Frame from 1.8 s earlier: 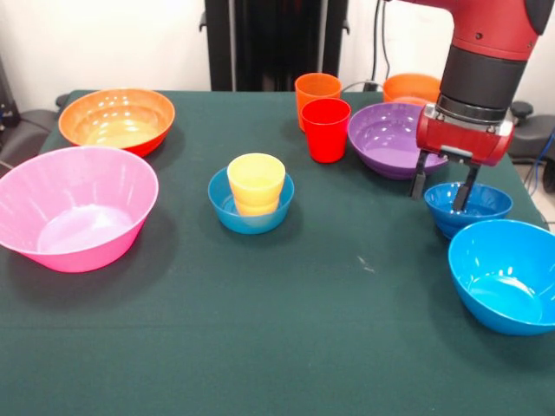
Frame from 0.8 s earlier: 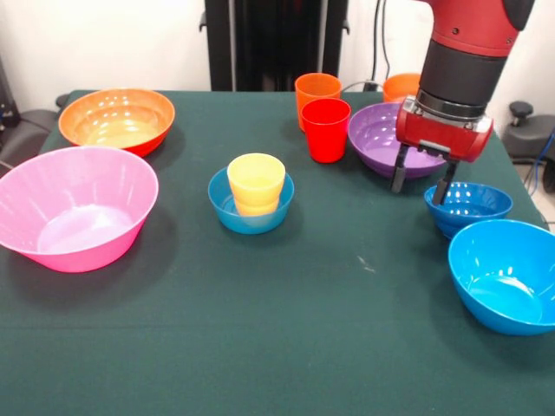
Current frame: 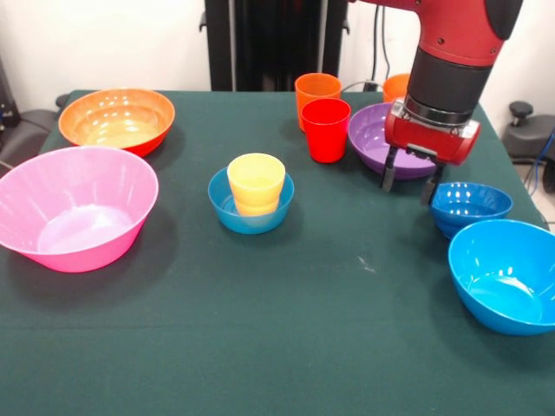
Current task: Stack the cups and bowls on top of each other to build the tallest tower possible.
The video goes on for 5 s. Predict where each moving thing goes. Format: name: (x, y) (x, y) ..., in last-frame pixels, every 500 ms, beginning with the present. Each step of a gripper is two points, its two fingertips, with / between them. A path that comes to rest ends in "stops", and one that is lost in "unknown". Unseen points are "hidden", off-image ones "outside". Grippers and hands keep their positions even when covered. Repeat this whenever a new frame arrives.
small dark blue bowl: (467, 209) (467, 209) (467, 209) (467, 209) (467, 209) (458, 206) (452, 205) (456, 206) (460, 209) stops
gripper: (422, 204)/(392, 193) (425, 203)/(395, 193) (426, 203)/(396, 193) (435, 204)/(404, 193) (462, 206)/(430, 198) (462, 211)/(433, 204) (460, 212)/(431, 204) (465, 211)/(436, 204) (477, 212)/(446, 205) (484, 213)/(452, 206) (474, 214)/(443, 206)

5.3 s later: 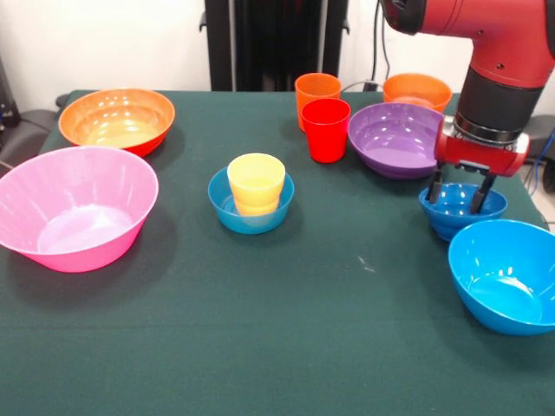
small dark blue bowl: (462, 211) (462, 211) (457, 211) (455, 211) (457, 211) (463, 208) (470, 204) stops
gripper: (471, 213)/(440, 205) (460, 215)/(429, 205) (445, 218)/(413, 208) (425, 221)/(393, 210) (418, 226)/(387, 215) (425, 228)/(394, 219) (440, 222)/(409, 215) (443, 218)/(411, 212) (439, 214)/(407, 209) (436, 213)/(404, 209) (441, 213)/(409, 209)

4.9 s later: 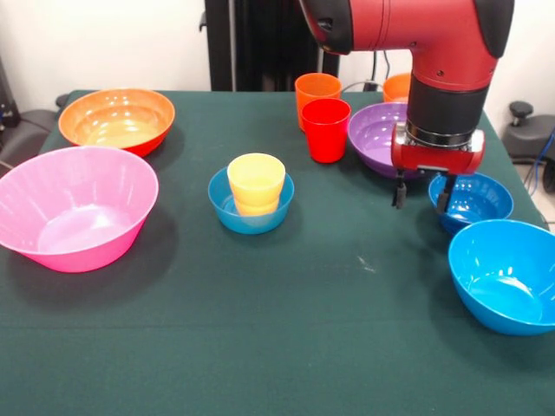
small dark blue bowl: (470, 203) (470, 203) (471, 202) (474, 199) (475, 200) (481, 203) (482, 203) (482, 203) (482, 203) (482, 203) (489, 205)
gripper: (437, 213)/(405, 209) (462, 213)/(429, 210) (479, 211)/(447, 209) (472, 208)/(441, 208) (468, 208)/(437, 207) (465, 209)/(434, 209) (463, 209)/(432, 209) (463, 209)/(432, 208) (467, 213)/(436, 213) (466, 217)/(436, 217) (457, 215)/(454, 215)

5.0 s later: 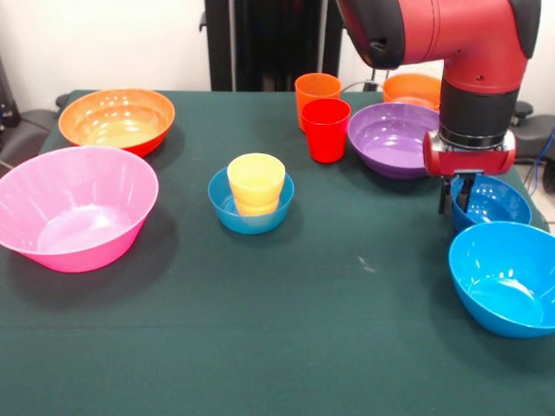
small dark blue bowl: (490, 205) (481, 200) (456, 185) (407, 170) (349, 155) (299, 138) (267, 130) (248, 131) (254, 133) (268, 133) (257, 141)
large bright blue bowl: (513, 279) (515, 287) (515, 293) stops
gripper: (457, 215)/(455, 215) (454, 205)/(454, 205) (416, 181)/(416, 181) (360, 168)/(360, 168) (302, 143)/(302, 143) (252, 127)/(252, 127) (220, 121)/(220, 121) (205, 123)/(205, 123) (212, 128)/(212, 128) (234, 129)/(234, 129) (220, 137)/(220, 137)

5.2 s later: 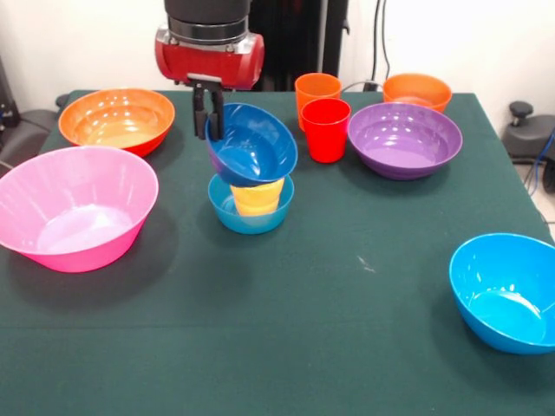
small dark blue bowl: (251, 145) (238, 147) (251, 144) (265, 141) (274, 146) (279, 154) (276, 158) (261, 156) (259, 154) (270, 152) (296, 147)
yellow cup: (257, 187) (257, 187) (257, 187) (257, 187) (257, 187) (256, 187) (254, 188) (249, 189) (245, 190) stops
gripper: (214, 139)/(214, 139) (200, 142)/(200, 142) (210, 139)/(210, 139) (228, 139)/(228, 139) (240, 142)/(240, 142) (247, 153)/(247, 153) (244, 155)/(244, 155) (228, 153)/(228, 153) (216, 151)/(216, 151) (237, 153)/(237, 153) (267, 150)/(267, 150)

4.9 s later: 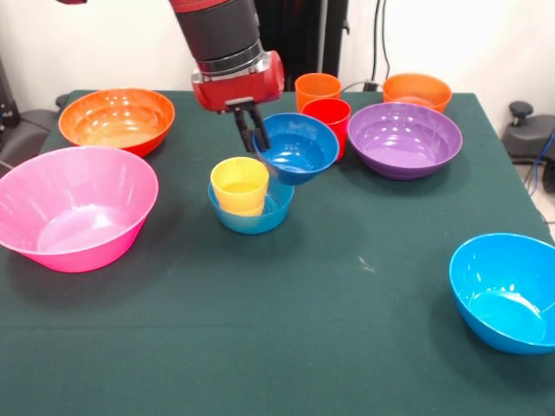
small dark blue bowl: (295, 148) (298, 142) (287, 133) (282, 131) (269, 134) (260, 140) (253, 144) (244, 147) (241, 149) stops
gripper: (263, 151)/(263, 151) (267, 146)/(267, 146) (257, 137)/(257, 137) (252, 135)/(252, 135) (239, 137)/(239, 137) (228, 143)/(228, 143) (220, 147)/(220, 147) (211, 149)/(211, 149) (209, 153)/(209, 153) stops

